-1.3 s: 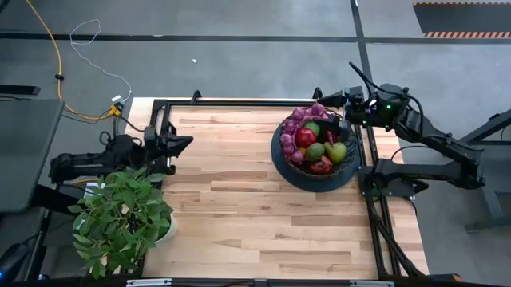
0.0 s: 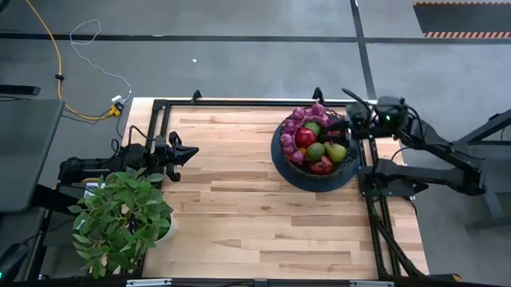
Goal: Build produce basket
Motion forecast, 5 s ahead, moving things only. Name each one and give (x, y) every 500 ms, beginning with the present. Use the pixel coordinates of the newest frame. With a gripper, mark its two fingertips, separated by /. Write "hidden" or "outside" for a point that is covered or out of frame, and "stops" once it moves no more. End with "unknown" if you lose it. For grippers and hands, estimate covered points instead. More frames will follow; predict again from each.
robot's left gripper: (199, 150)/(199, 150) (199, 151)/(199, 151) (199, 151)/(199, 151) (199, 151)/(199, 151) (200, 151)/(200, 151) (200, 151)/(200, 151) (200, 153)/(200, 153) (201, 169)/(201, 169) stops
robot's right gripper: (322, 136)/(322, 129) (335, 148)/(335, 148) (332, 154)/(332, 154) (321, 155)/(321, 155) stops

